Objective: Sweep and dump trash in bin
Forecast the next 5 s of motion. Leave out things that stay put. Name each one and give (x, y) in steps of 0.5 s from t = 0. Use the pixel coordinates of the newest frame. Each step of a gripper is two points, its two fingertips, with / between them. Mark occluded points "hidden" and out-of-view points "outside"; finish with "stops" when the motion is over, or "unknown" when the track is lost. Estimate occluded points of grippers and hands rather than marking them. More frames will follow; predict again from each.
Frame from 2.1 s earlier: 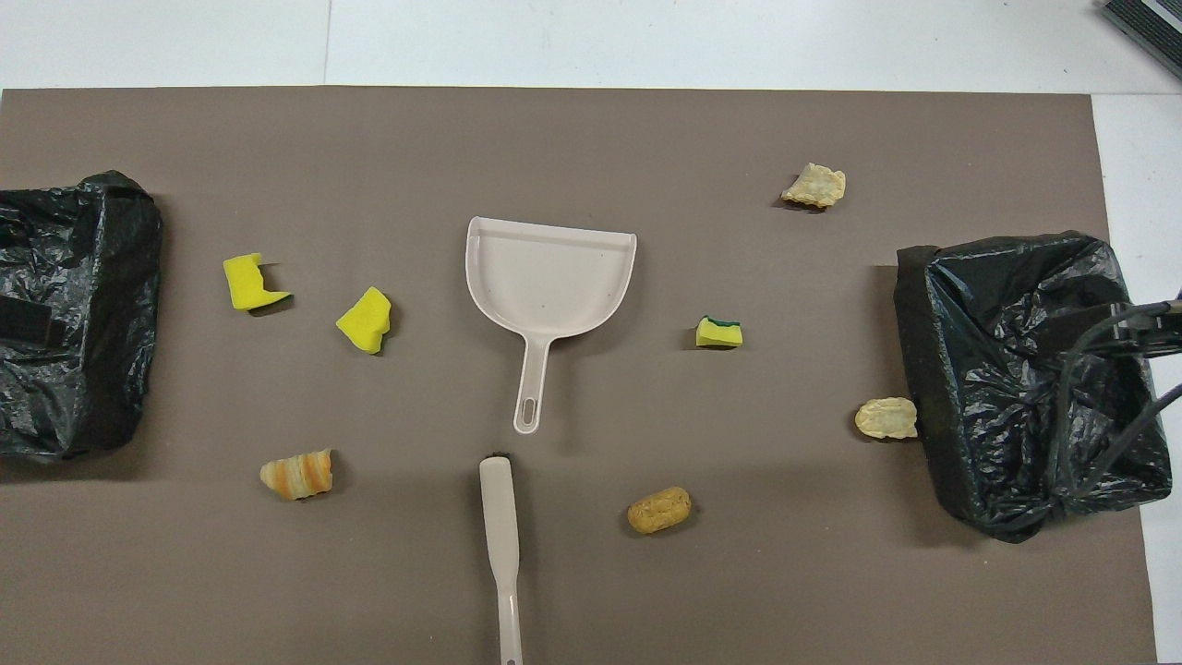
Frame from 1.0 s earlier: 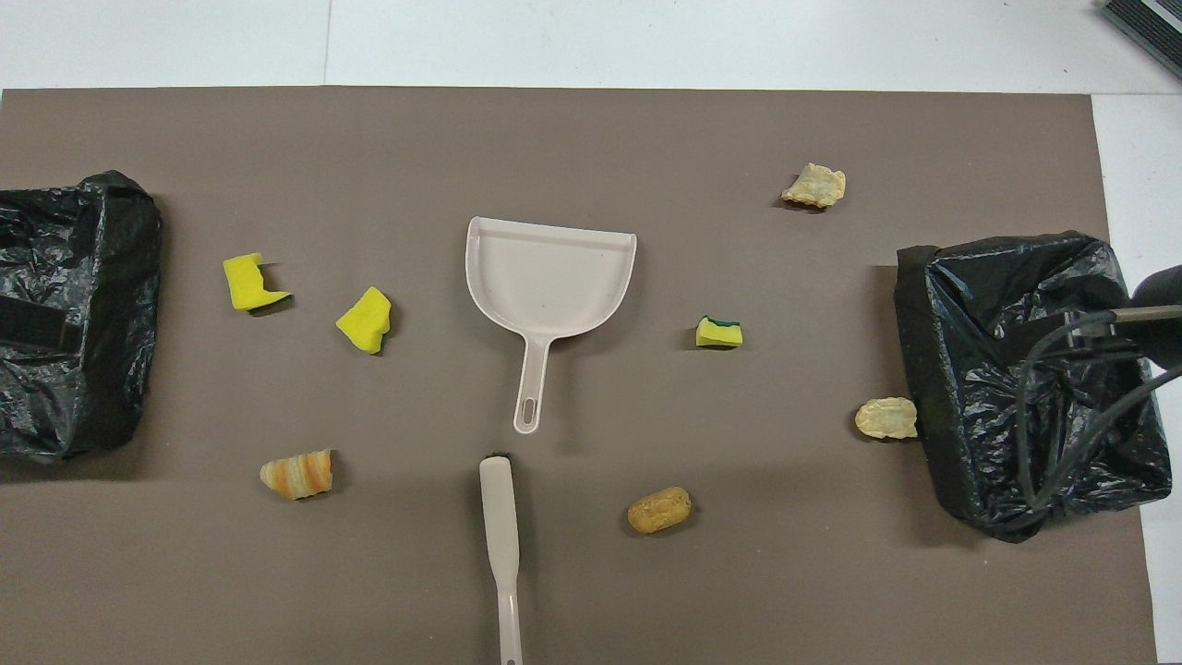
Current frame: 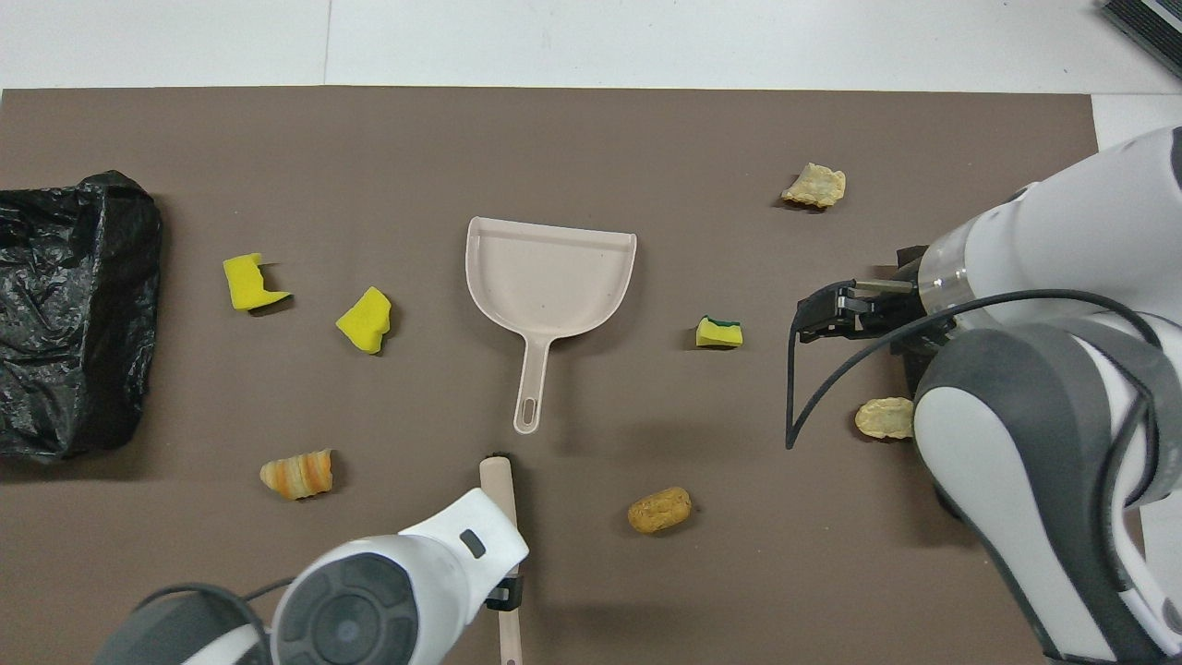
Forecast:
beige dustpan: (549, 292) (549, 292) (549, 292) (549, 292) (549, 292) (549, 292) (549, 292) (549, 292) (541, 289) (527, 290) (511, 307)
beige hand brush: (502, 560) (502, 560) (502, 560) (502, 560) (501, 555) (442, 499) (280, 377) (222, 318) (182, 301) (197, 318) (248, 340)
notched yellow sponge piece: (253, 284) (253, 284) (253, 284) (253, 284) (253, 284) (253, 284) (253, 284) (253, 284) (253, 284) (268, 290) (301, 295)
robot's left gripper: (486, 578)/(400, 571) (538, 616)/(465, 612) (532, 620)/(459, 617) (515, 617)/(482, 615) (504, 604)/(484, 602) (398, 550)/(376, 546) (268, 428)/(247, 422) (171, 346)/(153, 337) (130, 333)/(113, 323) (161, 373)/(144, 365) (266, 389)/(246, 387)
robot's right gripper: (889, 343)/(806, 332) (867, 359)/(786, 351) (808, 339)/(734, 332) (756, 329)/(684, 320) (732, 334)/(660, 327) (665, 362)/(593, 351) (604, 384)/(533, 377) (568, 371)/(502, 367) (547, 371)/(524, 371) (554, 360)/(531, 366) (566, 365)/(549, 381)

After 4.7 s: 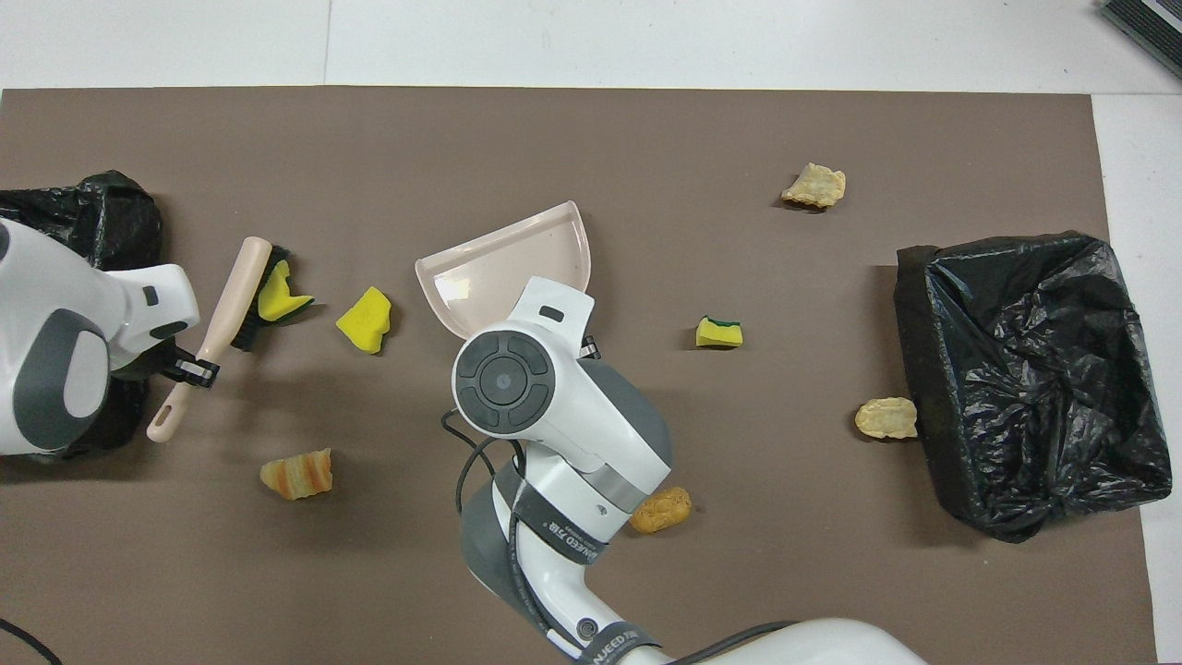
beige dustpan: (519, 292) (508, 319) (525, 336) (541, 351) (541, 354) stops
beige hand brush: (218, 332) (265, 354) (230, 454) (200, 546) (263, 530) (341, 464) (332, 423) (266, 399) (221, 393) (416, 412) (470, 417)
notched yellow sponge piece: (279, 294) (314, 298) (292, 323) (272, 345) (272, 345) (279, 337) (283, 332) (283, 332) (289, 334) (457, 347) (515, 351)
yellow sponge wedge: (366, 320) (366, 320) (366, 320) (366, 320) (366, 320) (366, 320) (368, 314) (371, 308) (371, 308) (486, 297) (520, 304)
striped croissant piece: (299, 475) (299, 475) (299, 475) (299, 475) (310, 470) (376, 423) (405, 401) (406, 399) (406, 399) (449, 423) hidden
robot's left gripper: (213, 379)/(196, 373) (258, 407)/(237, 410) (230, 479)/(207, 486) (243, 571)/(222, 584) (340, 525)/(326, 541) (404, 467)/(388, 478) (357, 460)/(336, 466) (210, 431)/(188, 430) (252, 453)/(232, 449) (417, 454)/(398, 452) (475, 462)/(455, 460)
robot's right gripper: (556, 364)/(535, 375) (592, 349)/(581, 371) (626, 336)/(625, 359) (629, 336)/(628, 359) stops

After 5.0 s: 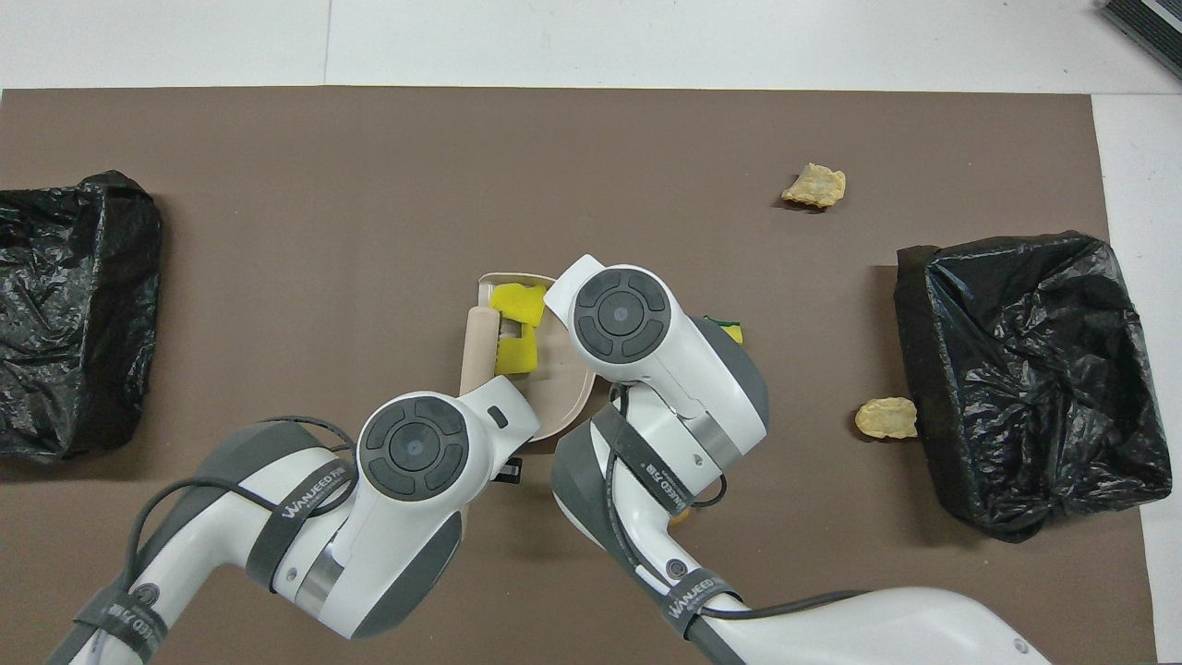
beige dustpan: (543, 360) (545, 360) (550, 356) (571, 338) (635, 324) (811, 304) (967, 325) (1102, 349) (1132, 353) (1134, 384) (1139, 374)
beige hand brush: (475, 416) (427, 434) (387, 450) (395, 462) (448, 505) (516, 563) (527, 575) stops
notched yellow sponge piece: (515, 351) (517, 356) (521, 357) (540, 340) (602, 326) (776, 305) (931, 323) (1065, 346) (1087, 350) (1005, 368) (1010, 368)
yellow sponge wedge: (519, 303) (525, 313) (532, 318) (551, 298) (611, 282) (784, 256) (937, 273) (1071, 296) (1097, 303) (1025, 329) (1014, 321)
striped croissant piece: hidden hidden (505, 413) (524, 394) (586, 384) (762, 373) (918, 394) (1050, 417) (1064, 416) (990, 421) (990, 421)
robot's left gripper: (474, 464)/(454, 462) (463, 468)/(441, 468) (397, 493)/(375, 496) (410, 507)/(388, 509) (471, 567)/(449, 569) (533, 622)/(513, 624) (541, 638)/(522, 640) (547, 625)/(516, 629) (578, 564)/(502, 566) (468, 416)/(386, 415) (271, 323)/(181, 316)
robot's right gripper: (633, 341)/(633, 364) (636, 342)/(636, 365) (641, 342)/(641, 365) (662, 319)/(663, 342) (754, 294)/(757, 319) (921, 269)/(927, 295) (1106, 286)/(1115, 314) outside outside outside outside

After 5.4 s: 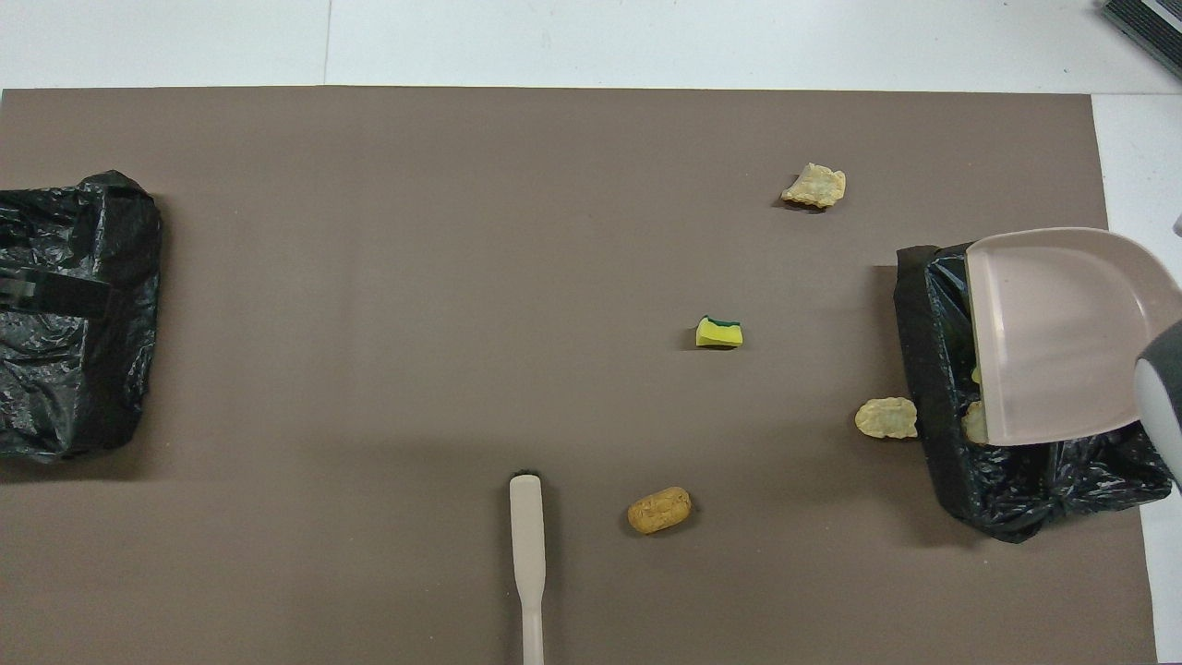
beige dustpan: (1088, 334) (990, 298) (784, 264) (646, 262) (555, 265) (522, 265) stops
robot's left gripper: (108, 301)/outside (67, 278)/outside (64, 283)/outside (63, 283)/outside (63, 283)/outside (63, 283)/outside (63, 283)/outside (63, 283)/outside (64, 287)/outside (171, 323)/(63, 308) (452, 341)/(371, 337)
robot's right gripper: outside (1079, 306)/(1070, 335) (869, 332)/(847, 349) (704, 356)/(679, 365) (553, 353)/(528, 357) (534, 342)/(507, 343) (555, 346)/(481, 348) (565, 456)/(487, 461) (570, 584)/(495, 592) (568, 635)/(508, 638) (551, 635)/(523, 636)

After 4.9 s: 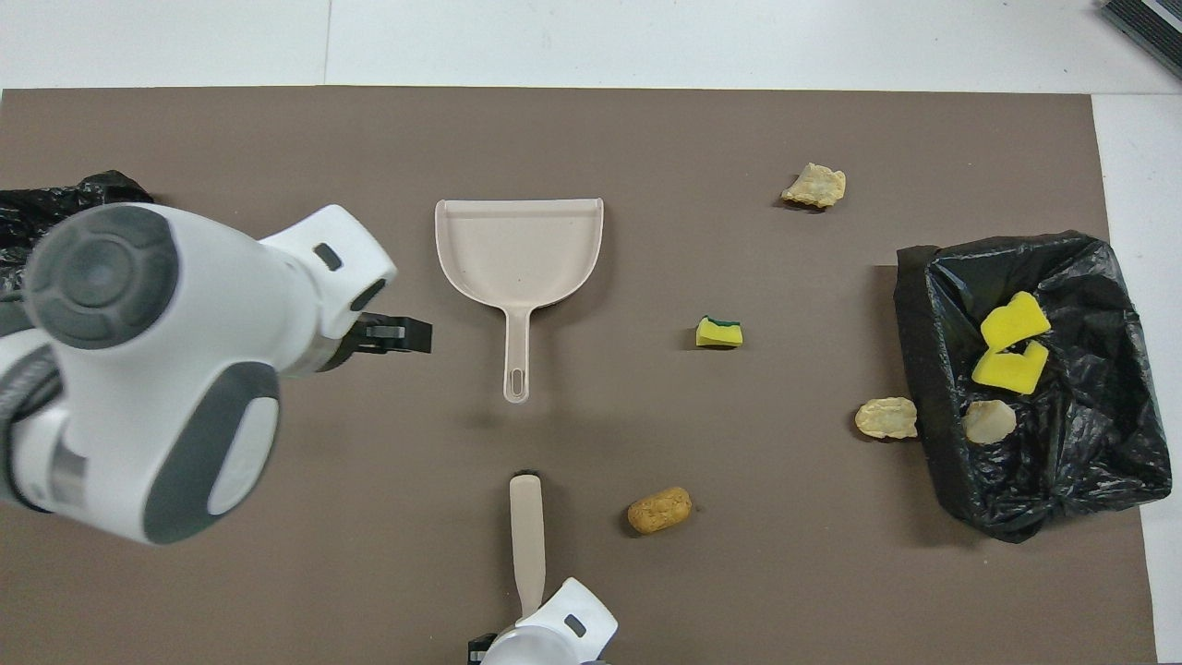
beige dustpan: (519, 268) (519, 268) (519, 268) (518, 267) (502, 274) (465, 307) (452, 347) (453, 367) (459, 376) stops
beige hand brush: (528, 576) (537, 572) (557, 565) (660, 516) (797, 450) (891, 450) (913, 465) (858, 463) (823, 455) (872, 445) (919, 466)
robot's left gripper: (408, 338)/(322, 333) (529, 330)/(460, 330) (546, 314)/(479, 315) (545, 314)/(483, 315) (511, 317)/(488, 314) (420, 353)/(401, 336) (377, 375)/(369, 351) (372, 384)/(368, 360) (378, 390)/(375, 367) stops
robot's right gripper: (559, 635)/(516, 637) (548, 630)/(528, 630) (618, 607)/(598, 609) (709, 546)/(688, 548) (814, 484)/(792, 485) (907, 489)/(884, 489) (936, 510)/(914, 510) (887, 509)/(866, 509) (837, 499)/(816, 502) (936, 493)/(914, 496) (936, 509)/(916, 511)

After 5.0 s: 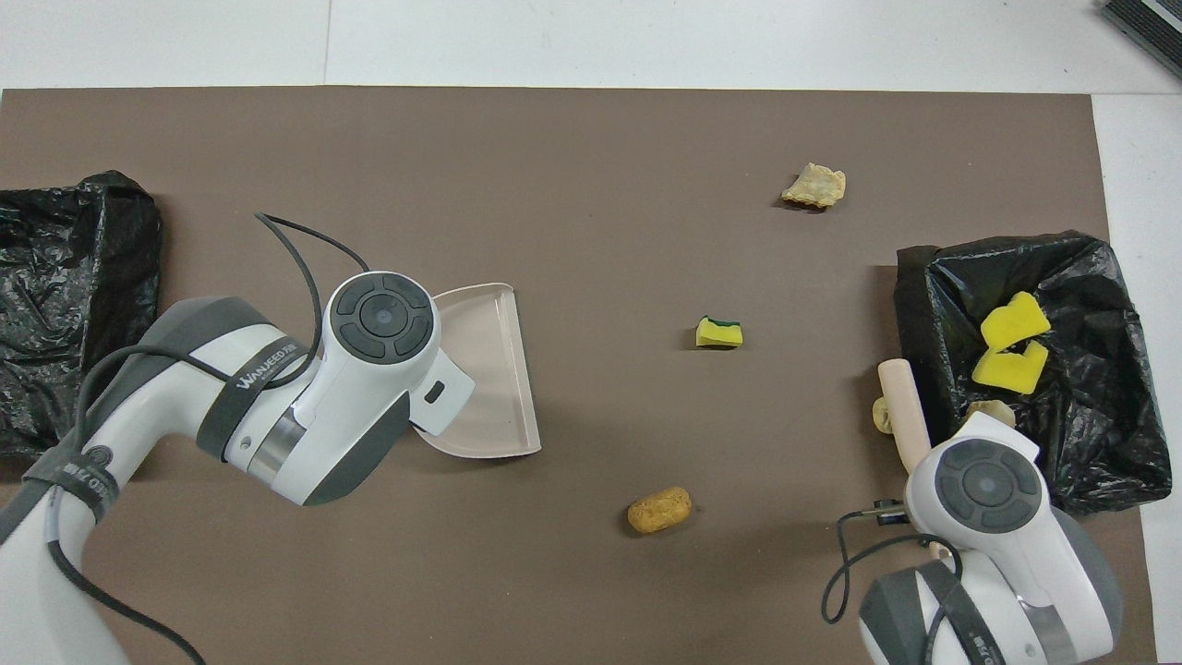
beige hand brush: (922, 465) (884, 465) (772, 443) (767, 395) (731, 365) (658, 378) (565, 408) (587, 412) (648, 456) (684, 543) (652, 581)
yellow and green sponge piece: (718, 332) (718, 332) (718, 332) (675, 317) (659, 312) (612, 334) hidden (488, 386) stops
pale oval bread piece: (898, 412) (880, 410) (758, 390) (697, 394) (676, 395) hidden hidden (676, 395) stops
robot's right gripper: (938, 509)/(918, 511) (830, 496)/(811, 496) (746, 485)/(727, 488) (795, 446)/(775, 448) (759, 395)/(741, 399) (688, 407)/(671, 413) (577, 453)/(560, 456) (580, 455)/(562, 458) (684, 492)/(664, 491) (683, 589)/(662, 579) (621, 646)/(605, 630)

